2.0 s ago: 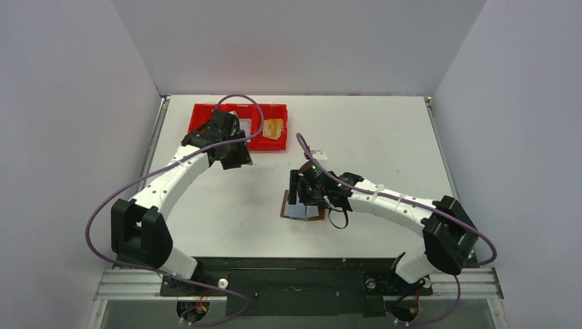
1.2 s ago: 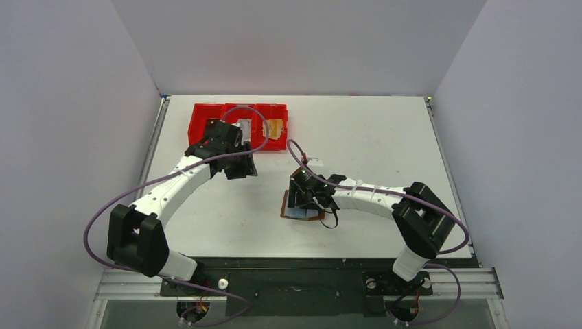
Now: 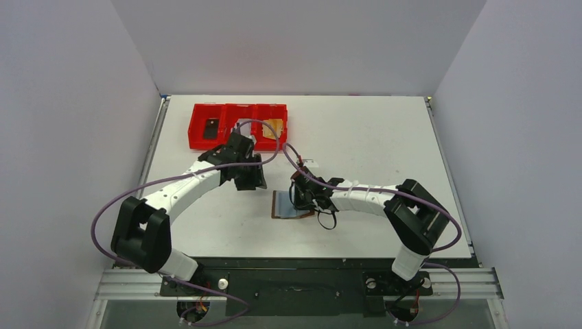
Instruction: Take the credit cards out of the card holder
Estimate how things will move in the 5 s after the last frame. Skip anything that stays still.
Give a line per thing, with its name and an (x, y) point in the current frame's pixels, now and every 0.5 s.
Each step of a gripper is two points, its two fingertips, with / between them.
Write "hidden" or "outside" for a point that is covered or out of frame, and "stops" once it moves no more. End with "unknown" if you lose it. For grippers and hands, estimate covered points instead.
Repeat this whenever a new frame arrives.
robot's left gripper: (256, 188)/(266, 186) (271, 197)/(274, 196) (277, 202)/(279, 202) (281, 204)/(282, 204) (285, 203)/(286, 203) (289, 204)/(290, 204) (292, 204)/(294, 203) (294, 202)/(295, 202) (296, 201)/(297, 201) (296, 200)/(297, 199) (290, 202)/(291, 202)
robot's right gripper: (295, 205)/(296, 205) (293, 204)/(295, 204) (292, 204)/(293, 204) (292, 203)/(293, 204) (295, 204)/(302, 205) (297, 201)/(306, 201) (295, 206)/(308, 206) (295, 206)/(311, 206) (294, 207)/(311, 206) (296, 204)/(303, 204) (296, 199)/(298, 199)

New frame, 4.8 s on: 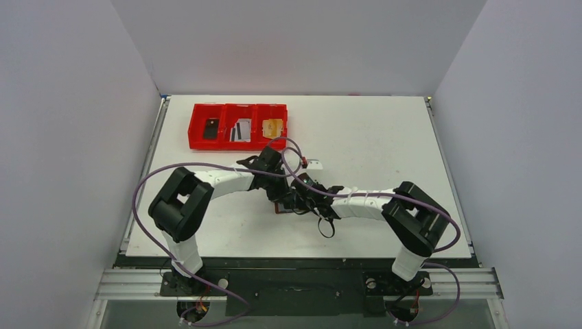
robot's left gripper: (293, 202)/(294, 202) (285, 200)/(286, 199) (285, 192)/(287, 192) (288, 192)/(289, 192) (294, 193)/(295, 193) (298, 195)/(299, 194) (307, 196)/(309, 196) (312, 198)/(313, 198) (302, 189)/(303, 189) (286, 192)/(288, 191) (287, 201)/(289, 201)
robot's right gripper: (298, 200)/(300, 200) (294, 200)/(296, 200) (292, 205)/(293, 206) (289, 203)/(294, 205) (291, 201)/(302, 204) (297, 196)/(310, 200) (309, 187)/(323, 191) (311, 193)/(324, 196) (300, 199)/(308, 200) (297, 202)/(305, 203) (298, 203)/(305, 205)

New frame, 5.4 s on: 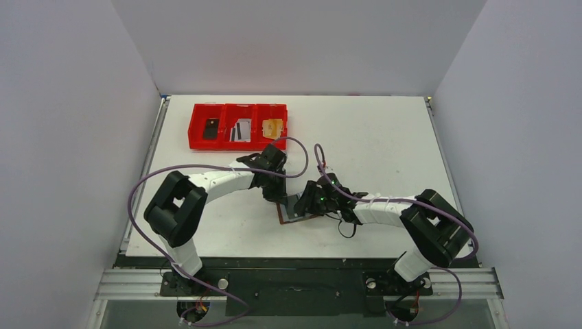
black credit card: (293, 207) (290, 207) (290, 206) (292, 205) (293, 205) (294, 205) (294, 205) (296, 205) (298, 204) (307, 202) (312, 201)
robot's right gripper: (295, 207)/(302, 208) (293, 205)/(299, 207) (294, 206)/(298, 208) (295, 205)/(298, 207) (298, 204)/(301, 206) (299, 204)/(300, 205) (301, 204)/(301, 205) (302, 204)/(303, 205) (306, 203)/(306, 204) (314, 201)/(315, 202) (318, 199)/(319, 200)

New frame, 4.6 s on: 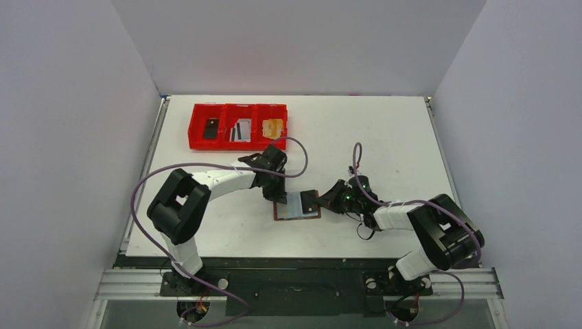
black credit card: (310, 202) (311, 199) (307, 191) (302, 180) (297, 173) (295, 174) (258, 145) (214, 119) (210, 124) hidden hidden
robot's left gripper: (284, 202)/(286, 201) (282, 199)/(284, 199) (284, 185)/(293, 182) (288, 182)/(295, 178) (296, 173)/(299, 171) (295, 172)/(296, 172) (255, 141)/(256, 140) (208, 114)/(208, 113) (202, 114)/(203, 113) (206, 126)/(210, 123) (203, 119)/(211, 113)
robot's right gripper: (316, 200)/(317, 201) (318, 199)/(319, 200) (313, 188)/(314, 189) (308, 178)/(309, 179) (305, 173)/(305, 174) (306, 167)/(316, 177) (318, 174)/(334, 184) (321, 176)/(338, 185) (322, 177)/(339, 186) (316, 175)/(333, 184) (310, 177)/(328, 185)

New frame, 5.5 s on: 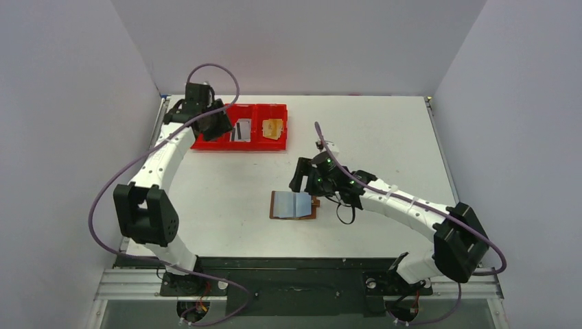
robot's left gripper: (222, 134)/(233, 129) (225, 174)/(236, 170) (231, 180)/(242, 176) (236, 180)/(247, 176) (252, 188)/(260, 186) (268, 196)/(271, 195) (275, 201)/(277, 201) (276, 203)/(277, 203) (281, 203)/(283, 203) (284, 202)/(285, 202) (288, 201)/(289, 201)
robot's right gripper: (291, 186)/(312, 188) (280, 200)/(300, 200) (279, 207)/(297, 205) (282, 207)/(295, 206) (289, 204)/(291, 204) (290, 204)/(292, 204) (289, 204)/(291, 204) (289, 204)/(291, 204) (288, 203)/(291, 204) (290, 199)/(298, 200) (296, 192)/(305, 193)

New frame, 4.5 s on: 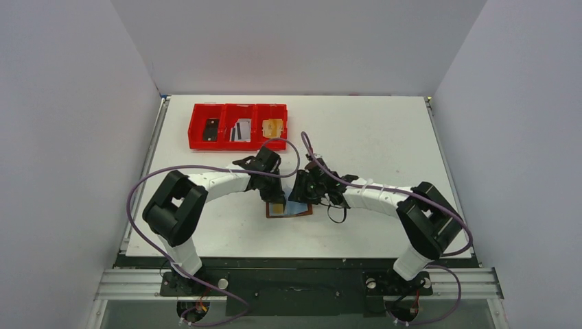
robot's left gripper: (284, 202)/(285, 201) (288, 201)/(290, 201) (296, 198)/(298, 198) (303, 193)/(305, 192) (307, 194)/(310, 194) (309, 192)/(312, 191) (302, 180)/(305, 179) (279, 190)/(282, 189) (278, 196)/(281, 195) (280, 198)/(283, 197) (281, 200)/(285, 200)
robot's right gripper: (290, 199)/(298, 200) (297, 192)/(305, 193) (301, 193)/(309, 194) (306, 195)/(313, 197) (313, 190)/(322, 192) (314, 192)/(323, 194) (312, 192)/(322, 193) (292, 196)/(302, 197) (287, 201)/(297, 202) stops

